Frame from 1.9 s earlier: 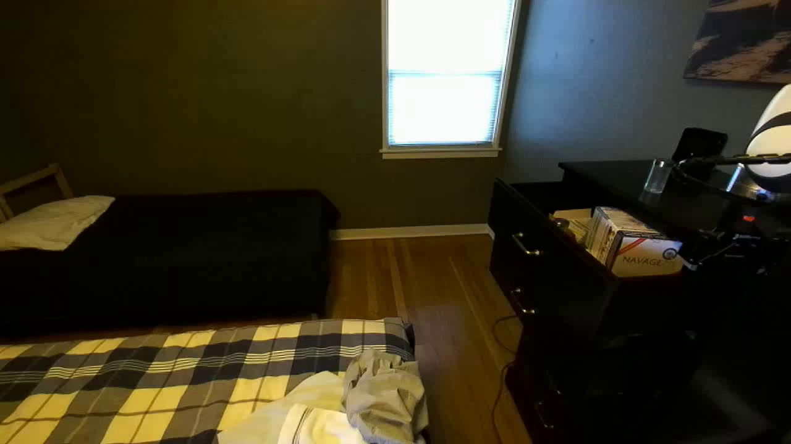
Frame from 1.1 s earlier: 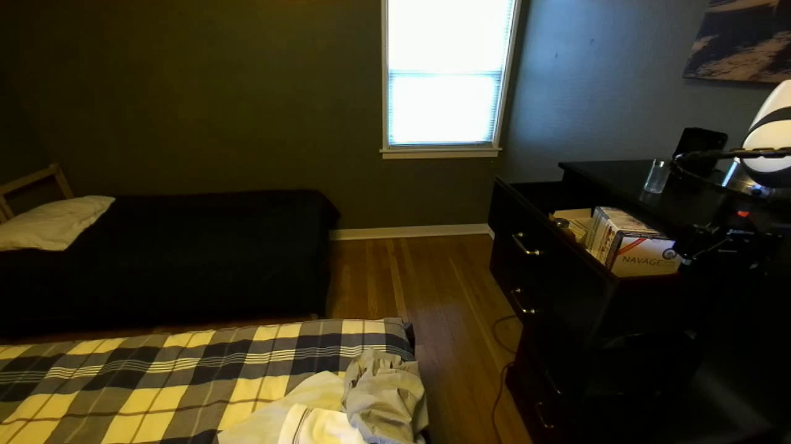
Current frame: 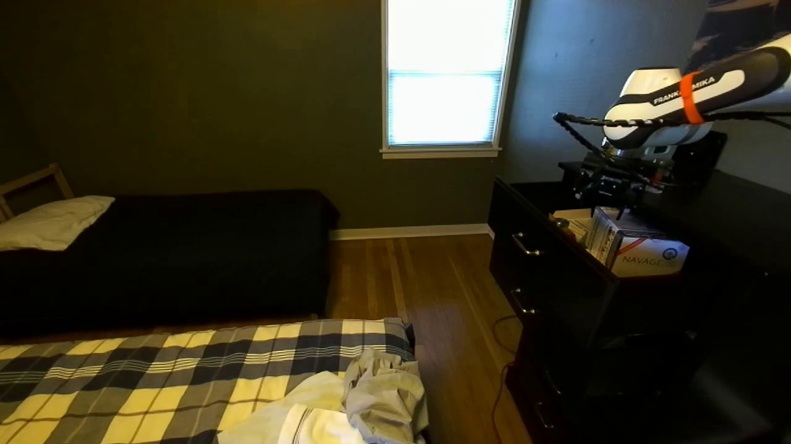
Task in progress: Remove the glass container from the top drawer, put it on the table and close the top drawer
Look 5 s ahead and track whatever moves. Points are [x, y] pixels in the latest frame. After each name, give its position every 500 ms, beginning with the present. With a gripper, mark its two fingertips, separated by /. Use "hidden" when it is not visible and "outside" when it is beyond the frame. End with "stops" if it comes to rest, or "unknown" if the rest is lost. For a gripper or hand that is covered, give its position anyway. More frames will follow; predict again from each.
small glass container: [561, 233] [561, 233] [561, 233] [561, 233] [561, 233] [561, 231] [565, 220] [604, 189] [646, 171] [649, 177] [643, 178]
gripper: [618, 218]/[581, 208] [579, 214]/[552, 201] [578, 213]/[551, 200] [577, 222]/[552, 209] [570, 227]/[547, 213] [565, 230]/[550, 221] [566, 223]/[554, 217] [602, 188]/[588, 183] [667, 167]/[650, 164] [674, 180]/[658, 176] [658, 170]/[636, 159]

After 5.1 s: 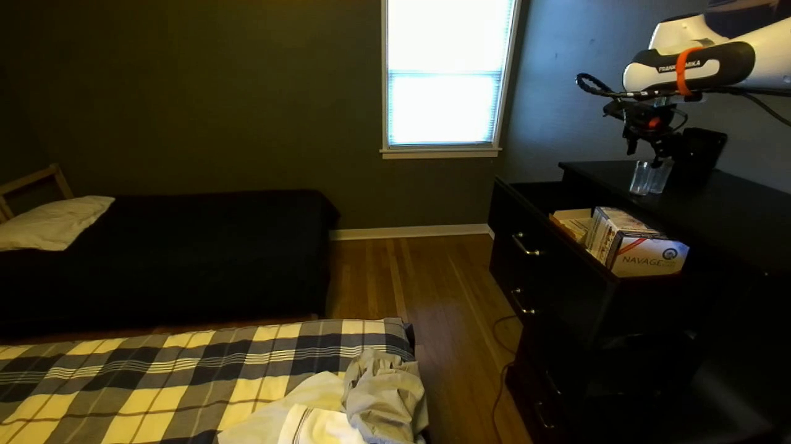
black drawer with metal handle: [577, 255] [577, 255] [577, 255] [577, 255] [577, 255] [577, 255] [577, 255] [579, 255] [587, 254] [605, 253] [622, 252]
gripper: [657, 167]/[633, 156] [647, 161]/[619, 149] [583, 175]/[556, 161] [550, 190]/[528, 175] [548, 196]/[528, 182] [542, 208]/[526, 194] [544, 216]/[530, 202] [546, 218]/[531, 204] [557, 217]/[541, 203] [580, 215]/[562, 200] [598, 212]/[580, 196]

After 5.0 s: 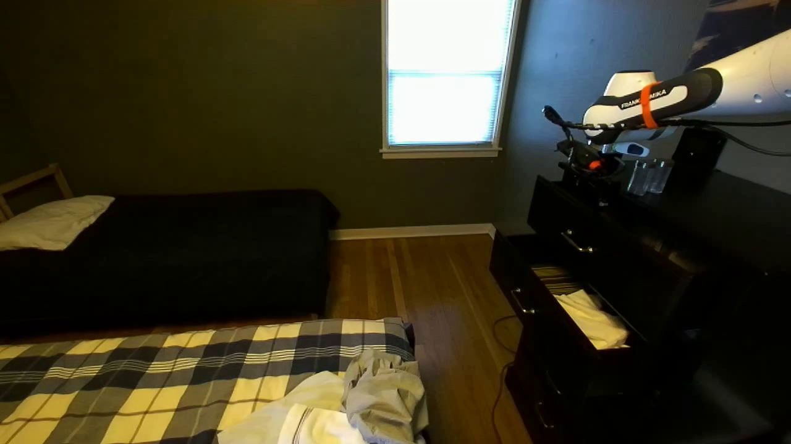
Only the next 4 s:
black drawer with metal handle: [622, 252] [636, 250] [641, 250] [641, 250] [642, 250] [642, 250] [647, 249] stops
gripper: [598, 212]/[580, 196] [617, 211]/[598, 195] [624, 208]/[603, 192] [617, 197]/[595, 183] [607, 218]/[586, 204] [615, 227]/[595, 212] [626, 225]/[606, 210] [618, 221]/[597, 206] [610, 203]/[578, 190]

